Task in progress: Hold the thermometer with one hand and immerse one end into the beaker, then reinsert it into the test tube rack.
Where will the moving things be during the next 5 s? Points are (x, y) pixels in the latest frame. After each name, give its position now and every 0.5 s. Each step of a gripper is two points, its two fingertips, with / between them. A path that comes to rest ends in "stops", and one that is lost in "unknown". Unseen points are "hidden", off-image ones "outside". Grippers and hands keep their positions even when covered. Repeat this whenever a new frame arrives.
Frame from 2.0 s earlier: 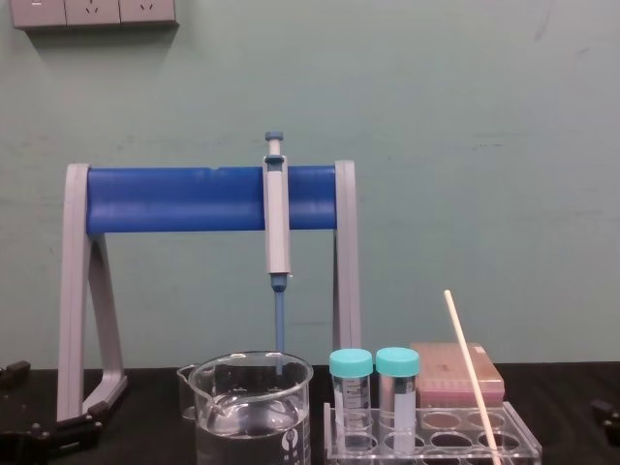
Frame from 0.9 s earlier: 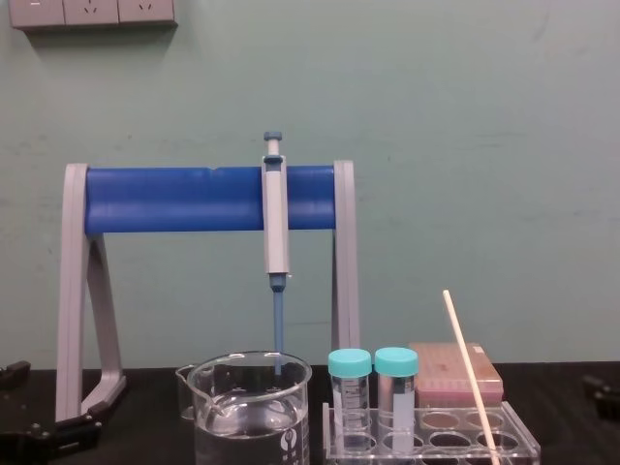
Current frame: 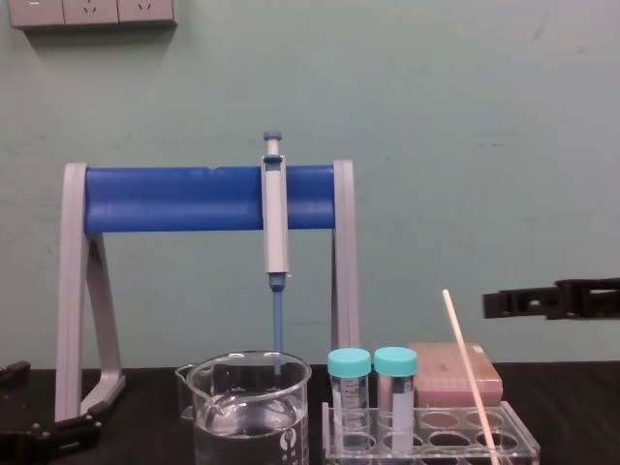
white rod thermometer: (481, 412) (481, 412) (481, 412) (481, 412) (481, 412) (481, 412) (480, 412) (481, 400) (483, 370) (497, 288) (459, 181)
right black gripper: (488, 306)/(558, 293) (442, 306)/(506, 291) (432, 309)/(495, 293) (423, 313)/(484, 296) (426, 315)/(474, 301) (436, 316)/(466, 306) (449, 318)/(459, 313) (453, 305)/(459, 300) (457, 269)/(463, 266) (480, 189)/(486, 189) (458, 81)/(464, 82)

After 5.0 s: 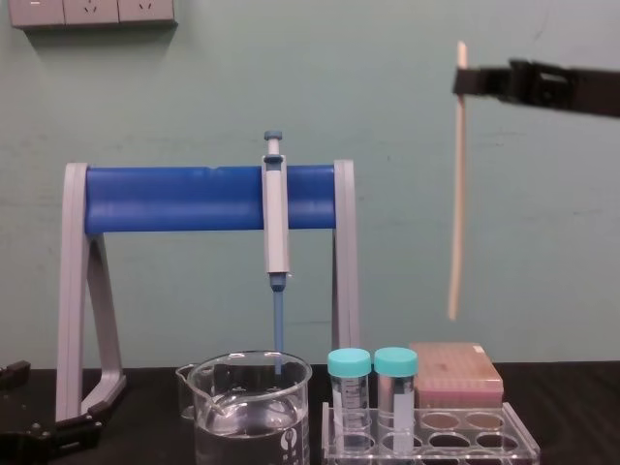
white rod thermometer: (459, 181) (354, 182) (264, 194) (237, 256) (240, 283) (242, 301) (244, 312) stops
right black gripper: (458, 81)/(464, 82) (351, 82)/(356, 82) (258, 96)/(264, 96) (224, 164)/(231, 162) (224, 190)/(231, 187) (225, 207)/(232, 204) (226, 218)/(232, 215) stops

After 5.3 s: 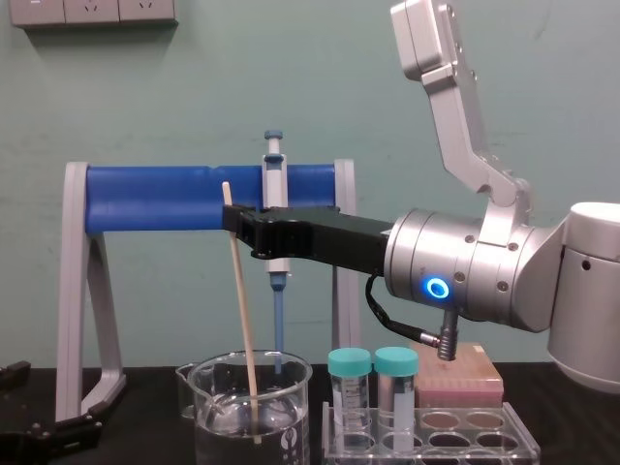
white rod thermometer: (243, 313) (243, 313) (243, 313) (243, 313) (243, 313) (243, 313) (243, 313) (242, 292) (254, 219) (336, 202) (435, 204)
right black gripper: (226, 218)/(232, 215) (226, 218)/(232, 215) (226, 218)/(232, 215) (226, 218)/(232, 215) (226, 218)/(232, 215) (226, 218)/(232, 215) (226, 218)/(232, 215) (227, 198)/(234, 196) (245, 121)/(251, 121) (330, 102)/(336, 102) (429, 100)/(436, 100)

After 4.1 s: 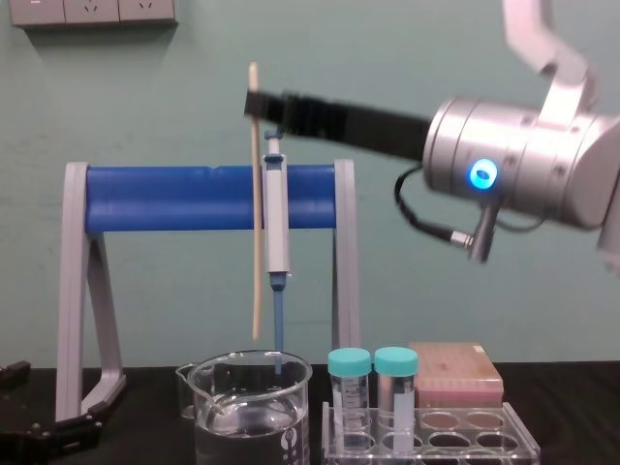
white rod thermometer: (257, 201) (356, 203) (455, 204) (496, 227) (498, 265) (500, 303) (495, 325) (490, 349) (486, 371) (484, 381) (487, 380)
right black gripper: (250, 104)/(256, 104) (350, 102)/(356, 102) (449, 100)/(456, 100) (490, 123)/(497, 123) (492, 164)/(499, 162) (493, 204)/(501, 201) (483, 228)/(491, 225) (474, 253)/(482, 250) (469, 277)/(478, 273) (464, 289)/(475, 284) (457, 289)/(479, 283)

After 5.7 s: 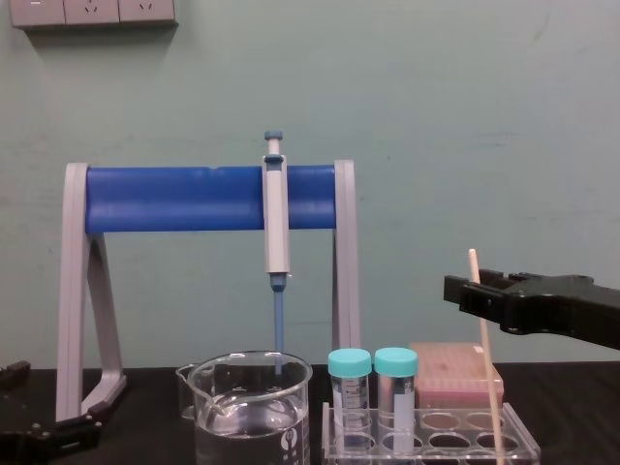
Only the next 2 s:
white rod thermometer: (490, 379) (491, 400) (491, 413) stops
right black gripper: (449, 289)/(484, 281) (439, 291)/(493, 279) (442, 252)/(511, 239) (537, 208)/(581, 198) (573, 265)/(618, 255)

